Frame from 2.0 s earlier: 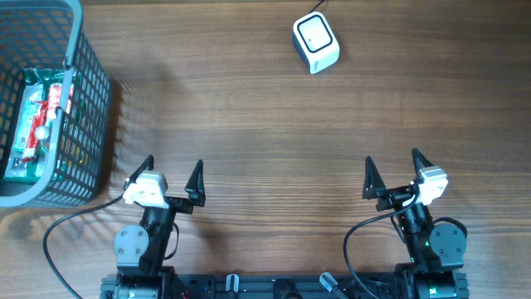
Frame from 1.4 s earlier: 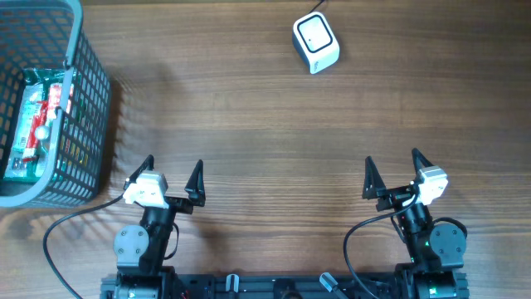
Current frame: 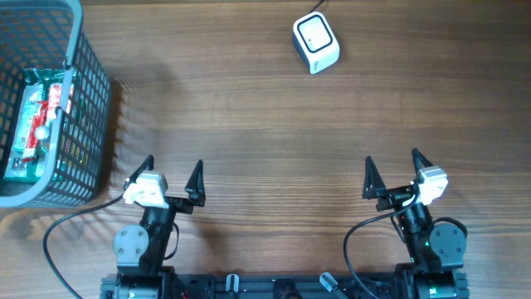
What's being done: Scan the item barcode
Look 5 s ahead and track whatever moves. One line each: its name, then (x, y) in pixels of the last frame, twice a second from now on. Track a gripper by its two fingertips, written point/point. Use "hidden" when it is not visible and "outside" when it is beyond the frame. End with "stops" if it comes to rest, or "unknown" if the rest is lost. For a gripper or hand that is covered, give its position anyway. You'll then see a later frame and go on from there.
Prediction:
robot's left gripper: (155, 157)/(197, 161) (155, 157)/(197, 161) (155, 157)/(197, 161) (155, 157)/(197, 161) (135, 144)/(183, 151) (43, 95)/(123, 100) outside outside/(29, 49) outside/(44, 100) (23, 106)/(66, 91) (48, 110)/(86, 100)

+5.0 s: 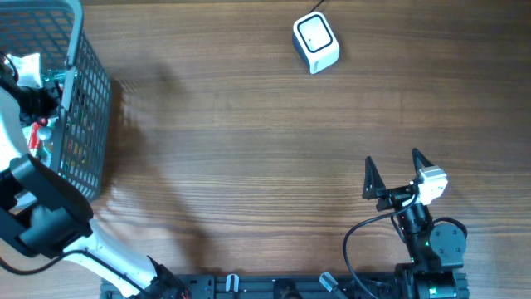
red tissue pack: (58, 99) hidden hidden hidden hidden (177, 185) hidden (177, 185) (177, 185) hidden (177, 185)
jar with green lid: hidden hidden hidden hidden hidden (253, 126) (300, 140) (333, 160) stops
robot's left gripper: (48, 110)/(86, 100) (65, 112)/(95, 105) (71, 111)/(90, 106) outside/(8, 36) (60, 28)/(92, 25) (212, 102)/(235, 105) (290, 129)/(311, 134) (323, 151)/(344, 158) (321, 156)/(356, 166) (282, 108)/(326, 109) (174, 117)/(217, 103)

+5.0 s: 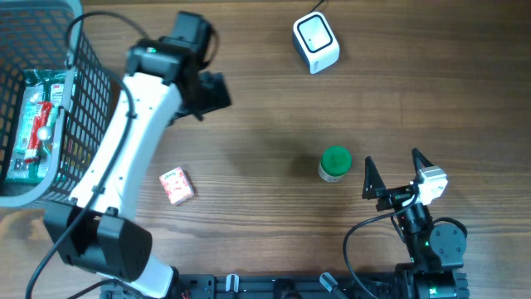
red tissue pack: (177, 185) (177, 185) (177, 185) (177, 185) (183, 185) (197, 183) stops
robot's left gripper: (174, 117)/(217, 103) (147, 139)/(184, 120) (142, 147)/(178, 126) (149, 174)/(165, 161) (169, 192)/(177, 185) (201, 188)/(214, 180) (192, 189)/(206, 182) (183, 190)/(193, 182) (185, 188)/(192, 183) (184, 167)/(193, 162) (181, 182)/(190, 178)

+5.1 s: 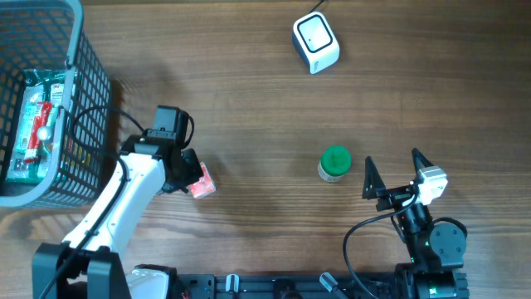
robot's left gripper: (182, 180)/(191, 176) (189, 186)/(197, 183) (189, 181)/(196, 179) (181, 183)/(187, 180) (186, 184)/(192, 181) (196, 180)/(196, 180) (194, 173)/(194, 173) (201, 162)/(201, 162) (169, 169)/(169, 169) (177, 183)/(177, 183) (182, 190)/(182, 190)

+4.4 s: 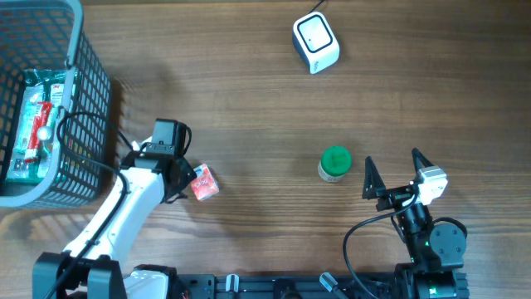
red tissue pack: (202, 182) (202, 182) (202, 182) (227, 173) (247, 165) (248, 166) (254, 172) stops
robot's left gripper: (174, 182)/(175, 182) (182, 189)/(182, 189) (189, 191)/(189, 190) (234, 181)/(234, 181) (231, 172)/(231, 172) (228, 144)/(228, 144) (261, 155)/(261, 155) (236, 147)/(238, 147) (223, 160)/(223, 160) (222, 166)/(222, 166) (222, 171)/(222, 171)

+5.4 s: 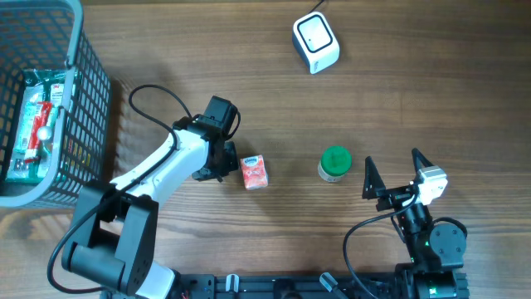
red tissue pack: (254, 172) (254, 172) (254, 172) (254, 172) (257, 172) (267, 172) (285, 174) stops
robot's left gripper: (222, 171)/(222, 171) (222, 171)/(222, 171) (223, 173)/(223, 173) (234, 174)/(235, 174) (240, 175)/(241, 175) (251, 173)/(251, 173) (272, 179)/(272, 179) (268, 183)/(268, 183) (260, 184)/(260, 184) (261, 186)/(261, 186) (237, 156)/(249, 155)

